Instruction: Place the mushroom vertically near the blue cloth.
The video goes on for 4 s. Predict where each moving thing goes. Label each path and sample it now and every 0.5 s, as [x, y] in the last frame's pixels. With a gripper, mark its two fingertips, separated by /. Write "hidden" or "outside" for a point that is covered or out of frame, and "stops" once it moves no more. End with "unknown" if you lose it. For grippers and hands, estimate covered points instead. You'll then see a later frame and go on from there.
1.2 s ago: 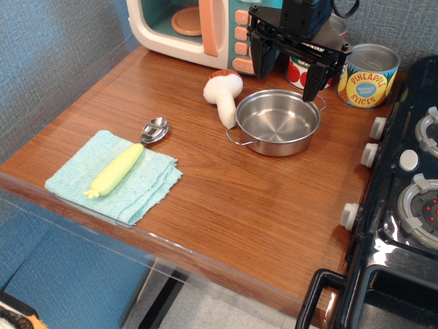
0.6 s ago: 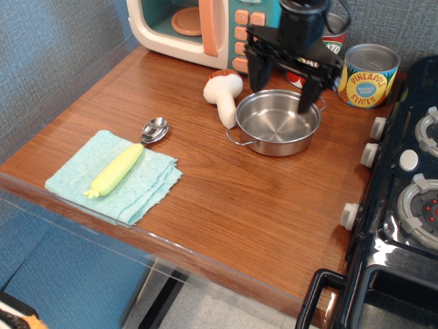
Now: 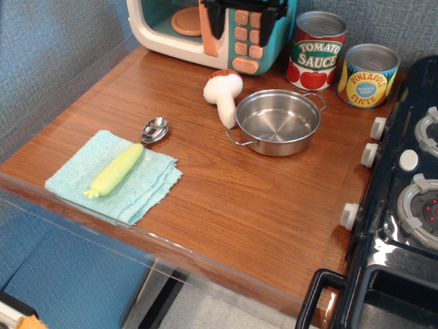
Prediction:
plush mushroom: [223, 95] [222, 95] [214, 98] [209, 101] [208, 108] [208, 120] [215, 152] [222, 184] [226, 203]
black robot gripper: [218, 38]/[264, 47] [206, 56]/[251, 63] [187, 108]/[231, 116] [188, 113]/[221, 119] [190, 118]/[215, 124] [193, 125]/[214, 132] [198, 142]/[231, 157] [204, 158]/[248, 182] [207, 169]/[258, 197]

